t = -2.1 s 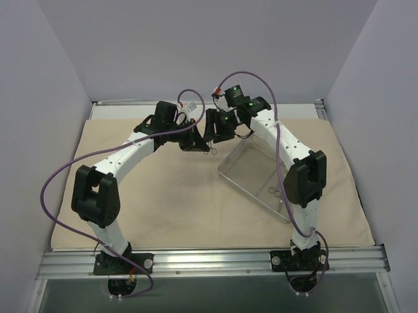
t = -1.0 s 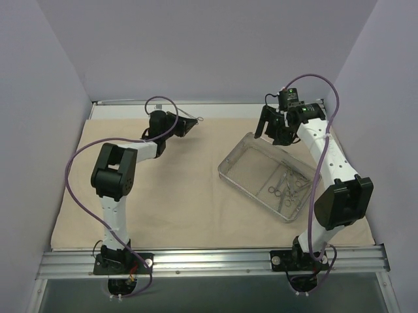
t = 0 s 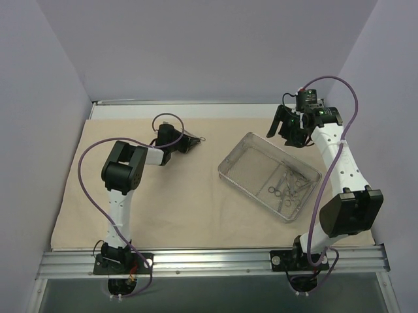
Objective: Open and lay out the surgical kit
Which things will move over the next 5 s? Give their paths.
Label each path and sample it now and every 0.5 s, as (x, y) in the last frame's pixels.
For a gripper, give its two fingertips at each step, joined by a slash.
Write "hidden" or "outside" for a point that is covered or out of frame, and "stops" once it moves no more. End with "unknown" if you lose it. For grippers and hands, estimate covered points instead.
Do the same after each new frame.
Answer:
steel surgical scissors: (278, 185) (278, 185) (278, 185) (278, 185) (278, 185) (278, 185) (278, 185) (278, 185) (264, 167) (248, 148) (236, 136)
robot's left gripper: (199, 140)/(199, 140) (198, 140)/(198, 138) (193, 146)/(198, 135) (177, 149)/(186, 141) (165, 140)/(178, 139) (164, 143)/(177, 143) (164, 143)/(177, 142) (164, 143)/(177, 142) (172, 137)/(185, 137) (204, 141)/(215, 140) (222, 144)/(230, 143)
robot's right gripper: (268, 136)/(286, 143) (268, 136)/(286, 144) (268, 137)/(285, 145) (274, 147)/(290, 153) (277, 174)/(290, 180) (271, 176)/(281, 180) (273, 174)/(283, 178) (274, 179)/(284, 183) (277, 179)/(280, 181) (266, 147)/(269, 148) (234, 137)/(237, 138)

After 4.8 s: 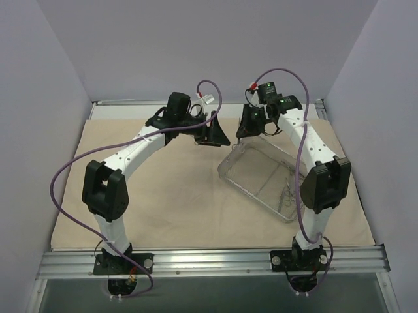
steel surgical scissors: (238, 136) (233, 138) (227, 138) (217, 136) (188, 127) (184, 132) (184, 137) (185, 141) (185, 143) stops
robot's left gripper: (221, 144)/(230, 142) (221, 147)/(229, 145) (227, 151)/(230, 150) (213, 149)/(213, 149) (192, 134)/(192, 134) (193, 139)/(193, 139) (192, 146)/(192, 146) (192, 146)/(192, 146) (189, 150)/(193, 143) (180, 158)/(188, 149) (170, 145)/(181, 142)
robot's right gripper: (238, 135)/(241, 136) (232, 138)/(235, 139) (227, 138)/(230, 138) (234, 128)/(247, 132) (261, 135)/(274, 141) (271, 139)/(285, 145) (272, 140)/(285, 146) (273, 139)/(286, 146) (272, 140)/(286, 147) (273, 141)/(287, 148) (294, 176)/(302, 179)

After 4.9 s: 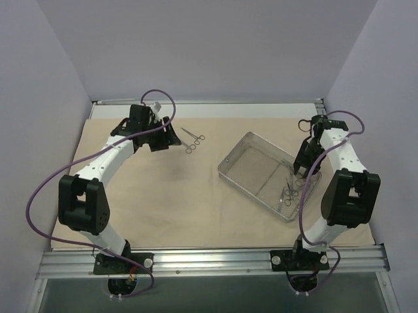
steel surgical scissors: (291, 185) (291, 185) (289, 181) (270, 160) (248, 144) (236, 140) (230, 138) (190, 128) (178, 139) (175, 146) (175, 148)
robot's left gripper: (169, 147)/(181, 143) (168, 147)/(179, 145) (167, 148)/(178, 145) (178, 144)/(188, 140) (222, 151)/(230, 147) (230, 148)/(237, 144) (235, 147)/(235, 147) (190, 135)/(190, 135) (182, 146)/(182, 146) (181, 150)/(181, 150) (182, 153)/(182, 153)
robot's right gripper: (296, 174)/(303, 177) (288, 181)/(297, 185) (287, 182)/(290, 183) (273, 159)/(276, 160) (242, 137)/(245, 138) (234, 139)/(236, 140) (232, 138)/(235, 138) (254, 125)/(265, 129) (267, 136)/(278, 141) stops

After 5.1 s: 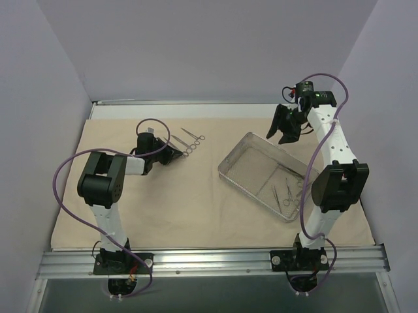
slender steel hemostat: (289, 194) (289, 194) (289, 194) (289, 194) (289, 194) (288, 193) (283, 193) (274, 165) (247, 142) (231, 139) (230, 139)
steel tweezers: (277, 199) (277, 199) (277, 199) (277, 199) (277, 199) (271, 195) (254, 184) (249, 180) stops
robot's left gripper: (182, 153)/(182, 153) (180, 157)/(182, 154) (175, 160)/(181, 152) (163, 164)/(173, 157) (167, 149)/(177, 146) (165, 150)/(174, 146) (162, 150)/(171, 146) (170, 144)/(178, 140) (211, 143)/(218, 141) (222, 144)/(229, 142) (227, 146)/(230, 144)
robot's right gripper: (268, 137)/(280, 142) (269, 137)/(280, 142) (269, 137)/(280, 142) (285, 156)/(295, 161) (288, 171)/(300, 174) (285, 183)/(295, 186) (282, 188)/(284, 188) (276, 158)/(279, 159) (238, 127)/(240, 128) (230, 132)/(232, 132) (230, 132)/(232, 132)

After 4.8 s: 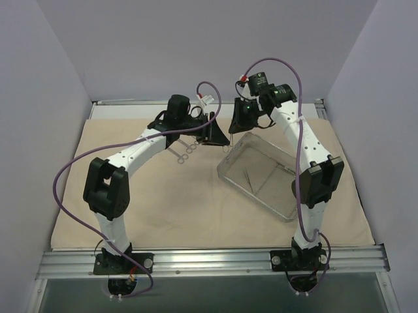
slender steel hemostat: (231, 139) (230, 139) (189, 138) (169, 150) (167, 154) (166, 158) (166, 162) stops
robot's left gripper: (225, 144)/(230, 142) (229, 147)/(229, 147) (189, 146)/(189, 146) (175, 157)/(175, 157) (171, 160)/(171, 160) (171, 164)/(171, 164) (172, 165)/(172, 165) (168, 171)/(172, 164) (151, 176)/(165, 165) (147, 159)/(165, 154) (147, 158)/(164, 154)
robot's right gripper: (230, 132)/(232, 132) (229, 131)/(232, 132) (251, 127)/(262, 131) (253, 133)/(265, 137) (254, 136)/(265, 140) (254, 136)/(266, 140) (254, 136)/(266, 140) (254, 136)/(266, 140) (272, 149)/(290, 155) (286, 175)/(303, 178) (285, 177)/(301, 180)

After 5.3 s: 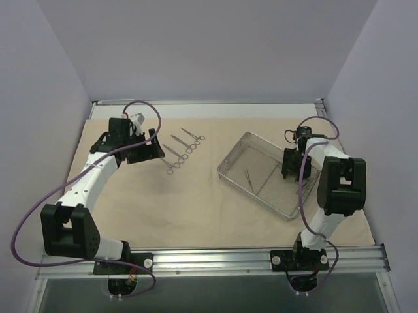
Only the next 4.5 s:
steel ring-handled clamp: (293, 173) (268, 171) (261, 172) stops
steel tweezers: (249, 179) (240, 177) stops
slim steel thumb forceps: (289, 169) (272, 164) (270, 163) (270, 163) (270, 163) (270, 165) (271, 168) (273, 174) stops
wire mesh instrument tray: (269, 176) (261, 175) stops
robot's left gripper: (146, 158)/(164, 154) (146, 156)/(164, 153) (154, 159)/(170, 155) (158, 158)/(174, 153) (158, 157)/(174, 153) (158, 159)/(173, 154) (159, 159)/(174, 154) (158, 158)/(174, 153) (156, 160)/(172, 155) (160, 159)/(174, 154)
robot's right gripper: (284, 178)/(297, 180) (262, 179)/(264, 179) (257, 161)/(261, 163) (259, 165)/(266, 166) (255, 171)/(260, 171) (259, 174)/(264, 174) (266, 174)/(269, 174) (264, 166)/(272, 165) (256, 172)/(263, 171) (258, 169)/(261, 169)

